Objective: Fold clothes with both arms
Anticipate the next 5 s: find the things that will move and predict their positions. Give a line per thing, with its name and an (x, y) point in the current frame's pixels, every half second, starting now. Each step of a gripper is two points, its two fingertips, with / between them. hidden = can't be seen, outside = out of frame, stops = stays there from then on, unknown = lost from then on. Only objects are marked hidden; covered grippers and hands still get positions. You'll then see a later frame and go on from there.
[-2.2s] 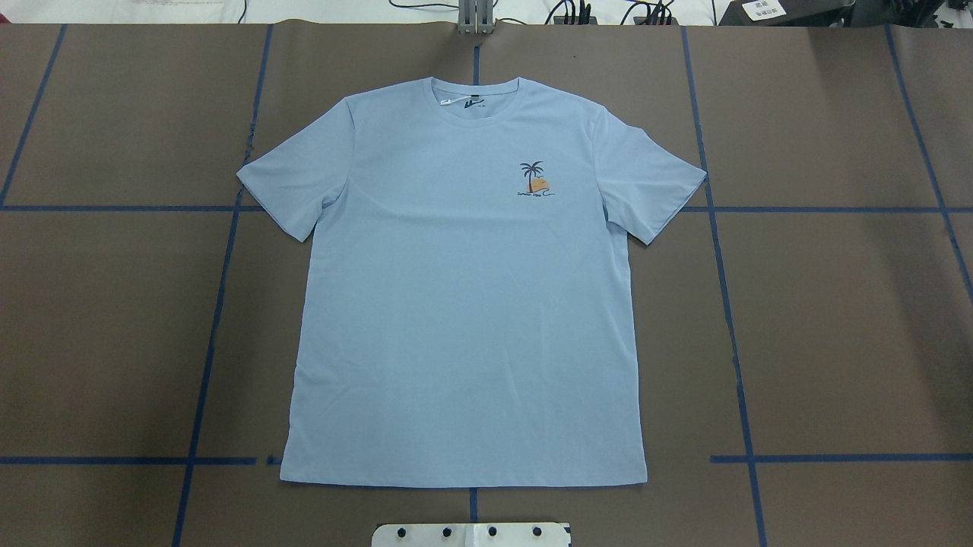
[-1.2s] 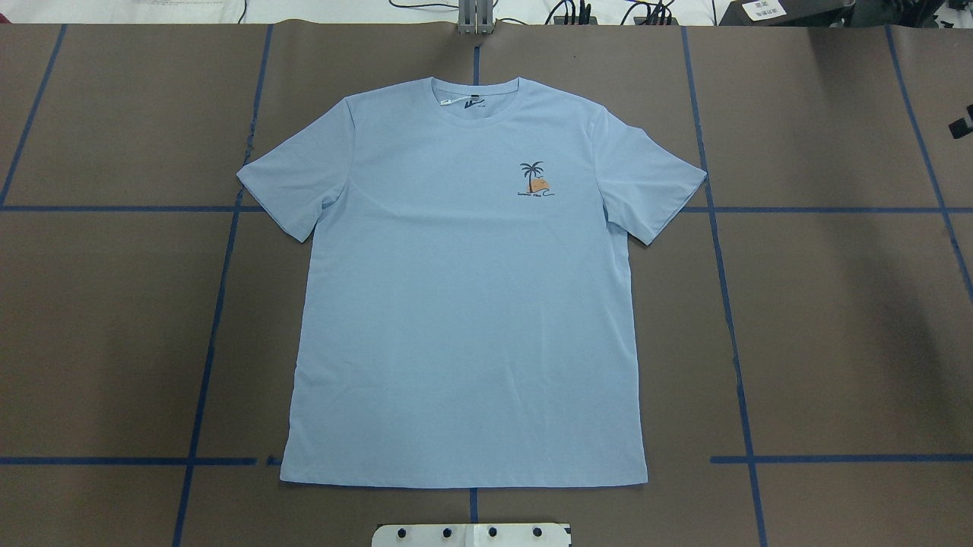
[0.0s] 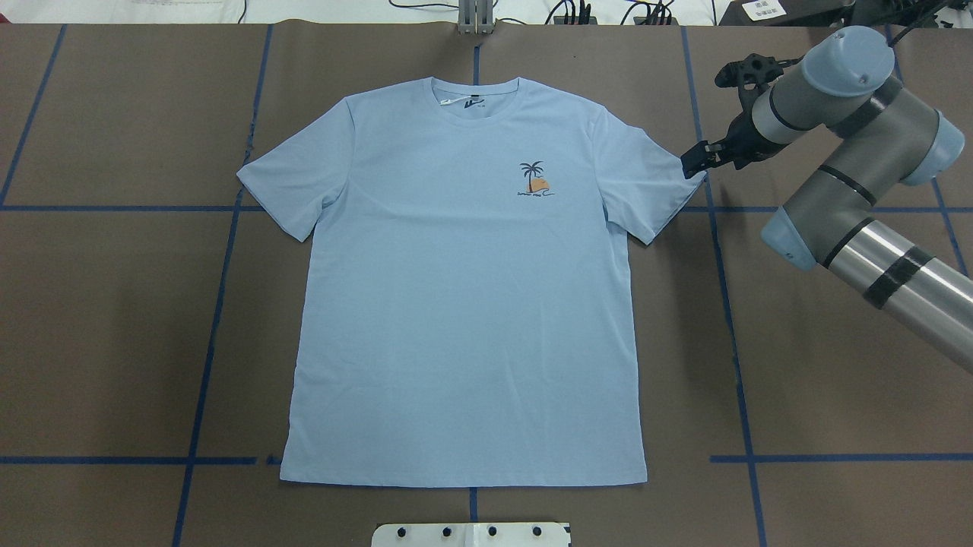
robot's left gripper: outside outside outside outside outside outside outside outside outside outside/(6, 97) (143, 151)/(198, 140)
robot's right gripper: (687, 174)/(733, 165) (678, 176)/(722, 168) (677, 179)/(715, 172) (675, 178)/(708, 171) (683, 176)/(695, 173) (685, 173)/(685, 172) (633, 175)/(633, 175) (526, 155)/(527, 155) (499, 144)/(531, 142) (489, 140)/(542, 140) (548, 143)/(606, 145)

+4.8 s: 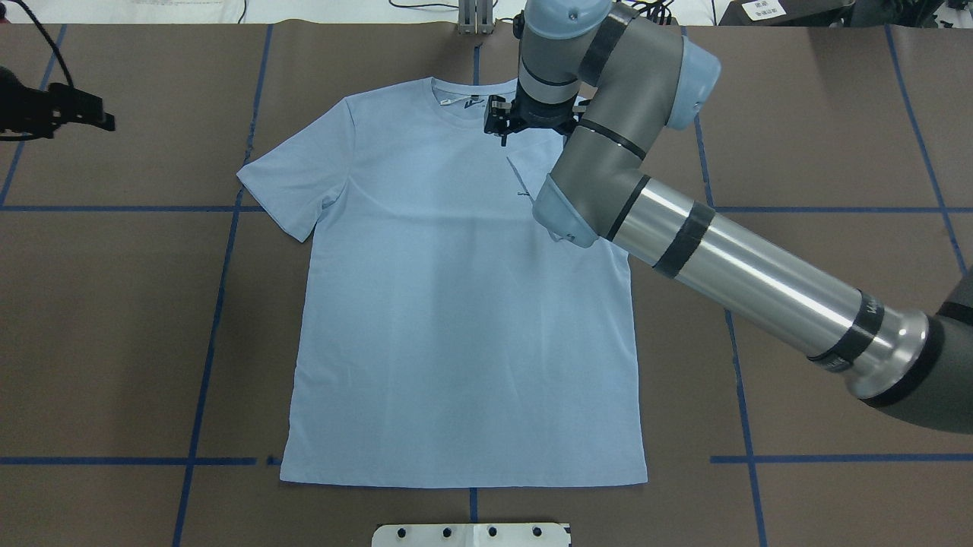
robot's left gripper: (55, 131)/(112, 125) (200, 157)/(250, 143) (217, 164)/(265, 152) (231, 178)/(278, 168) (229, 179)/(274, 170) (230, 176)/(270, 168) (242, 174)/(264, 170) (262, 165)/(263, 165) (337, 136)/(338, 136) (406, 127)/(410, 126) (395, 132)/(433, 120)
robot's right gripper: (508, 142)/(564, 144) (587, 138)/(647, 137) (608, 139)/(669, 136) (609, 140)/(670, 137) (607, 139)/(669, 136) (607, 139)/(668, 136) (607, 141)/(668, 138) (608, 141)/(669, 138) (609, 142)/(670, 139) (614, 149)/(673, 146) (616, 153)/(674, 150)

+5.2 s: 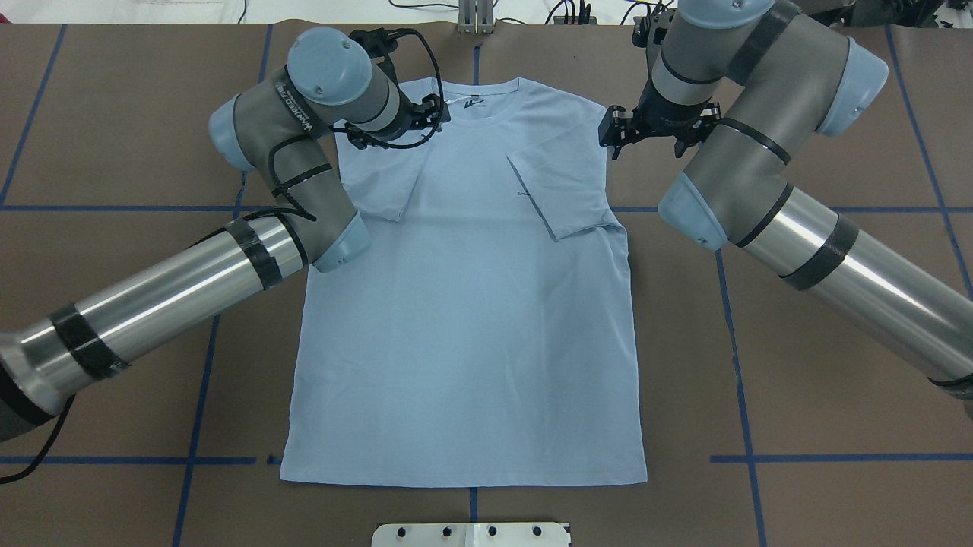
robot's left gripper: (387, 142)/(433, 129) (315, 185)/(368, 178) (228, 224)/(286, 222) (214, 227)/(274, 226) (219, 226)/(279, 225) stops
robot's right gripper: (614, 157)/(672, 155) (603, 211)/(661, 218) (601, 334)/(660, 345) (597, 425)/(656, 434) (598, 448)/(657, 457) (614, 455)/(657, 463) (643, 465)/(651, 466) (626, 467)/(659, 472) (624, 472)/(665, 478) (633, 474)/(652, 477) (638, 473)/(639, 473)

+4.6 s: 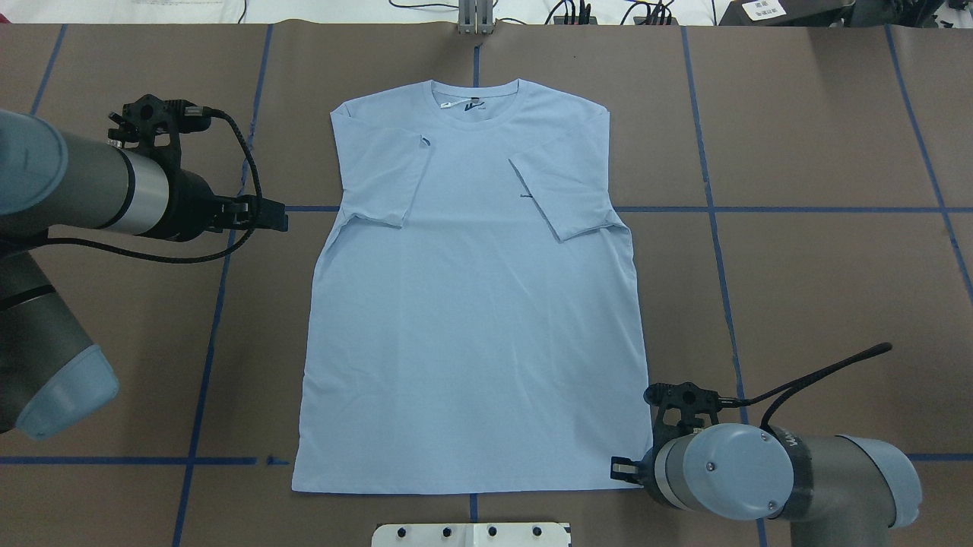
light blue t-shirt: (473, 296) (473, 296) (472, 294) (471, 292) (471, 292) (471, 292) (470, 292) (468, 292) (468, 294) (470, 306) (488, 339)
robot's left gripper: (225, 224)/(284, 223) (226, 225)/(285, 224) (266, 305)/(325, 289) (293, 439)/(349, 416) (280, 477)/(337, 454) (272, 482)/(328, 460) (278, 486)/(324, 468) (296, 481)/(310, 475) (305, 479)/(307, 478) (299, 489)/(301, 488) (303, 529)/(305, 528)
robot's right gripper: (639, 475)/(647, 476) (636, 470)/(637, 470) (630, 445)/(632, 445) (631, 431)/(632, 431) (632, 427)/(633, 427) (632, 424)/(633, 424) (632, 422)/(634, 422) (633, 420)/(635, 420) (635, 421)/(637, 421) (651, 449)/(653, 449) (698, 515)/(700, 515)

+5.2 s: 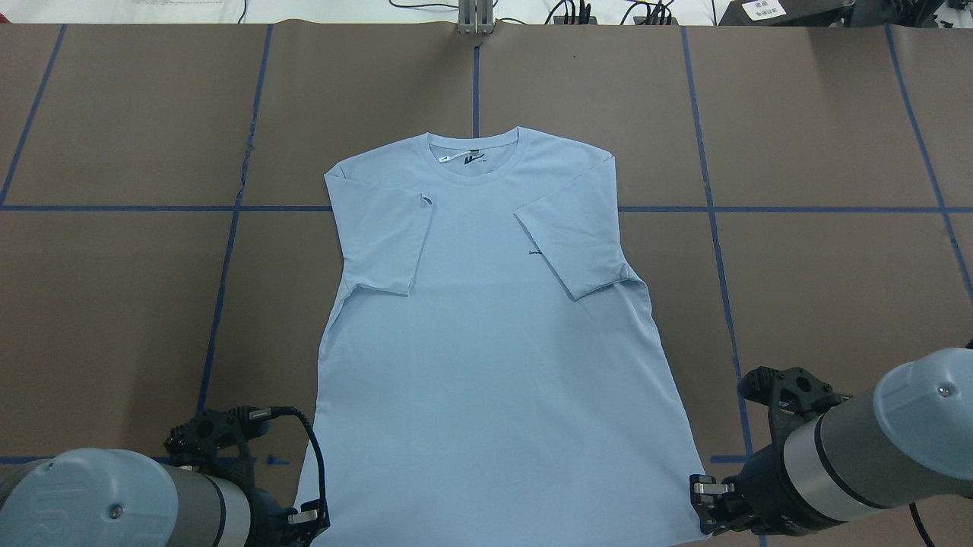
light blue t-shirt: (496, 352) (486, 322) (485, 277) (471, 252) (474, 241) (477, 236) (479, 231) stops
robot's left gripper: (302, 535)/(305, 534) (309, 476)/(312, 475) (303, 332)/(305, 331) (286, 231)/(288, 230) (306, 180)/(307, 180) (320, 166)/(321, 166) (322, 160)/(324, 159) (319, 159)/(321, 158) (321, 159)/(323, 158) (322, 157)/(325, 157) (308, 157)/(346, 143)
robot's right gripper: (703, 523)/(705, 523) (673, 440)/(675, 441) (662, 290)/(664, 291) (638, 204)/(640, 205) (608, 143)/(609, 143) (603, 135)/(604, 135) (600, 130)/(601, 131) (605, 121)/(607, 122) (604, 122)/(605, 123) (597, 130)/(600, 131) (584, 119)/(624, 135)

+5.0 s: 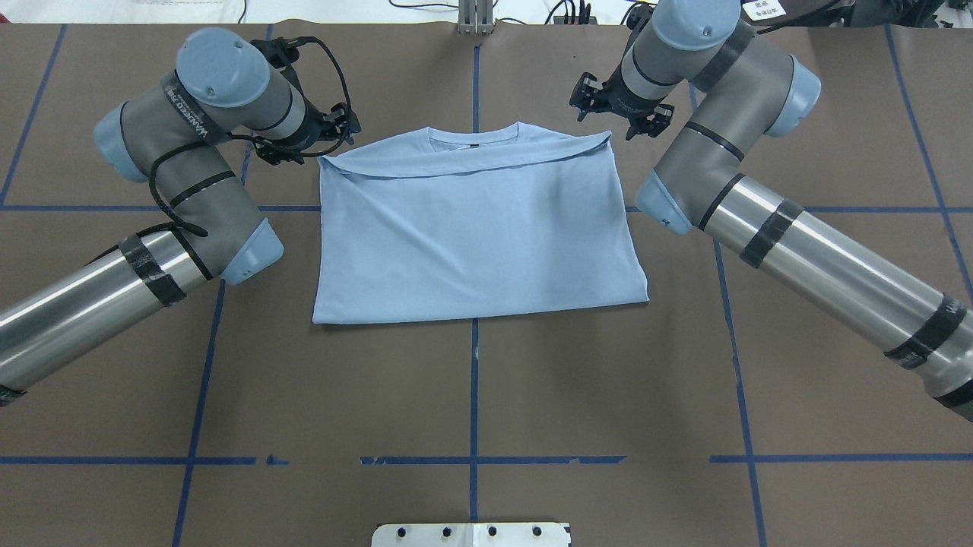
light blue t-shirt: (477, 228) (477, 228) (477, 228) (477, 228) (477, 228) (490, 239) (523, 269) (565, 331) (584, 366) stops
robot's left gripper: (306, 157)/(347, 142) (304, 152)/(353, 133) (303, 153)/(353, 133) (303, 153)/(353, 133) (304, 152)/(354, 132) (305, 152)/(355, 132) (306, 151)/(356, 131) (308, 148)/(358, 128) (314, 157)/(365, 136) (351, 281)/(399, 248) (375, 386)/(418, 350)
robot's right gripper: (584, 120)/(626, 136) (604, 182)/(654, 198) (603, 242)/(652, 253) (602, 260)/(647, 270) (610, 274)/(648, 282) (640, 297)/(641, 297) (672, 336)/(673, 337) (709, 473)/(710, 473) (689, 525)/(722, 526) (649, 380)/(708, 395) (634, 319)/(691, 338)

